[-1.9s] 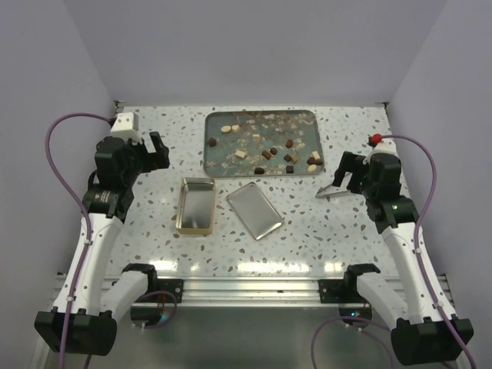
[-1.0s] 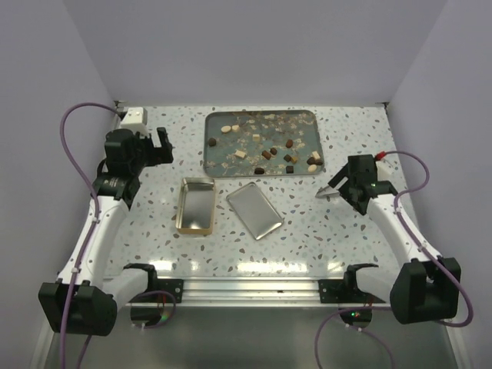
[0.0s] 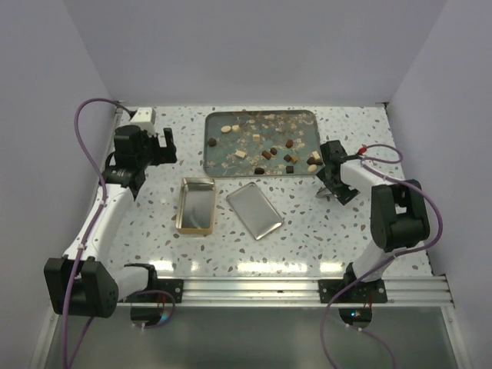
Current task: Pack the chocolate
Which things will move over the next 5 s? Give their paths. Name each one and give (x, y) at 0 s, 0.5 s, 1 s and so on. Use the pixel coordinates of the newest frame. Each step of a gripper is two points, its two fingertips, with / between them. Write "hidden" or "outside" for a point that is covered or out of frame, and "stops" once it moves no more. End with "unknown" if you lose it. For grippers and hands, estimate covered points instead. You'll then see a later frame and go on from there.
metal tongs: (338, 191) (338, 191) (337, 183) (334, 172) (334, 172) (334, 174) (340, 177) (346, 161) (329, 150) (313, 158) (310, 164)
robot's right gripper: (327, 182)/(343, 200) (330, 183)/(346, 200) (336, 180)/(350, 192) (326, 166)/(344, 175) (325, 168)/(344, 177) (329, 172)/(338, 176) (335, 185)/(346, 188) (339, 174)/(352, 178) (323, 152)/(335, 154) (307, 160)/(318, 161) (306, 171)/(316, 172)

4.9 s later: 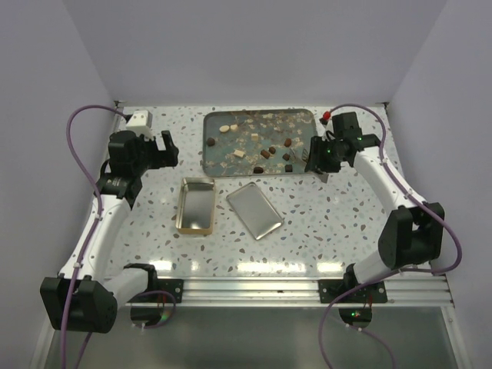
metal tongs: (310, 164) (308, 166) (309, 168) (308, 168) (299, 149) (232, 187) (219, 192) (241, 175) (262, 163) (263, 167) (255, 165)
caramel square chocolate: (294, 158) (294, 158) (294, 158) (294, 157) (283, 132) (208, 176) (202, 206) (203, 210) stops
robot's right gripper: (306, 170)/(316, 171) (305, 173)/(315, 173) (305, 174)/(312, 174) (306, 175)/(312, 175) (296, 158)/(301, 157) (233, 195)/(238, 192) (223, 200)/(230, 195) (228, 191)/(235, 187) (261, 171)/(269, 168) (258, 174)/(269, 170) (253, 170)/(263, 168)

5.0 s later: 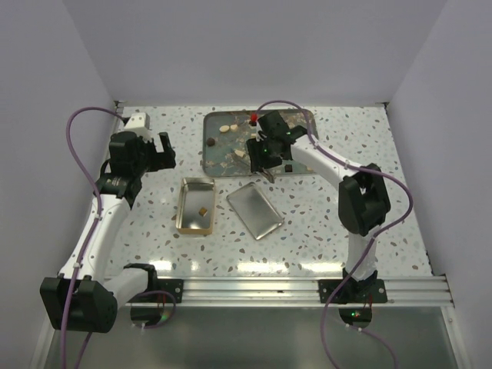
metal tongs: (254, 165) (254, 165) (252, 153) (235, 173) (218, 195) (225, 182) (269, 169) (287, 170) (285, 168) (281, 164) (279, 162)
white rectangular chocolate: (239, 153) (240, 153) (232, 141) (212, 171) (192, 203) (185, 202) stops
robot's right gripper: (253, 170)/(263, 168) (256, 170)/(261, 169) (254, 159)/(259, 157) (221, 199)/(226, 196) (219, 203)/(227, 197) (226, 192)/(234, 187) (273, 167)/(281, 165) (284, 177)/(294, 175) (283, 177)/(293, 175) (278, 170)/(287, 168) (278, 169)/(283, 168)

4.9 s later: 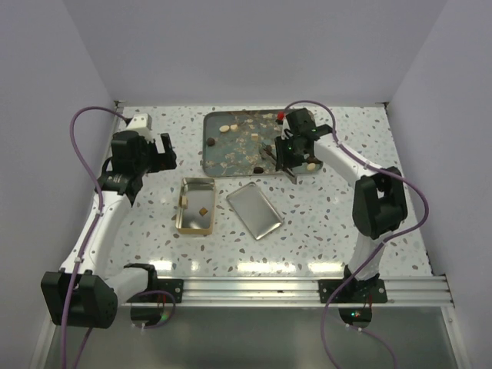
metal tongs: (279, 164) (273, 162) (239, 181) (218, 192) (233, 180) (267, 163) (281, 160) (283, 163) (280, 165) (272, 156) (231, 179)
brown rectangular chocolate: (266, 151) (258, 150) (219, 169) (200, 190) (208, 204) stops
small dark brown chocolate: (269, 148) (269, 148) hidden hidden hidden hidden (269, 148) (269, 148) (270, 148) (260, 138) (210, 161)
robot's right gripper: (278, 169)/(282, 168) (275, 163)/(280, 162) (227, 196)/(232, 192) (218, 199)/(225, 194) (225, 194)/(231, 190) (274, 159)/(282, 157) (276, 167)/(286, 166) (278, 169)/(288, 167) (277, 170)/(284, 169) (274, 161)/(279, 161) (231, 185)/(236, 183)

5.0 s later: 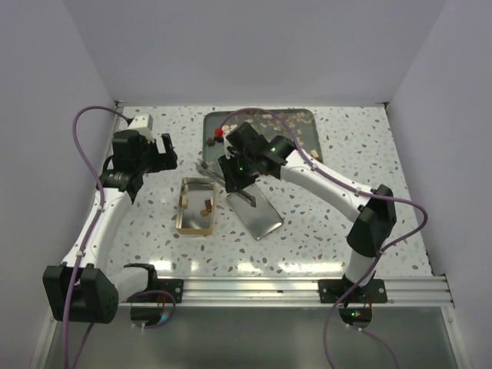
metal tongs: (225, 183) (218, 198) (219, 192) (278, 153) (292, 161) (293, 163) (292, 168) (291, 168) (268, 163) (227, 186) (214, 197)
small dark brown chocolate: (204, 165) (198, 184) (203, 201) stops
dark square chocolate: hidden hidden hidden hidden hidden hidden hidden hidden (250, 143) (208, 170) (195, 193)
robot's right gripper: (229, 189)/(233, 187) (221, 206)/(227, 202) (218, 201)/(225, 196) (266, 163)/(272, 161) (289, 170)/(297, 170) (290, 171)/(299, 171) (286, 173)/(296, 174) (288, 174)/(294, 174) (276, 158)/(281, 158) (222, 197)/(227, 195) (215, 204)/(222, 201)

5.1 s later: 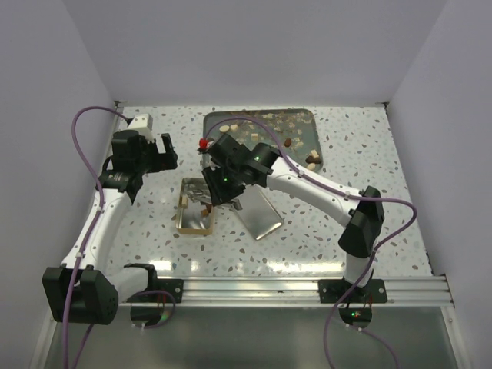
metal tongs: (213, 198) (247, 163) (267, 152) (270, 153) (266, 158) (261, 151) (261, 150) (246, 166) (231, 183) (218, 198) (216, 199)
white square chocolate: (254, 137) hidden (254, 137) (254, 137) (254, 137) (253, 134) (253, 134) (234, 152) (215, 171) (198, 189) (201, 205)
robot's right gripper: (214, 203)/(221, 200) (243, 170)/(251, 168) (258, 161)/(266, 160) (263, 162)/(272, 162) (261, 162)/(271, 162) (256, 156)/(266, 156) (258, 151)/(266, 151) (259, 151)/(265, 151) (251, 155)/(258, 154) (221, 206)/(228, 203) (218, 207)/(226, 202)

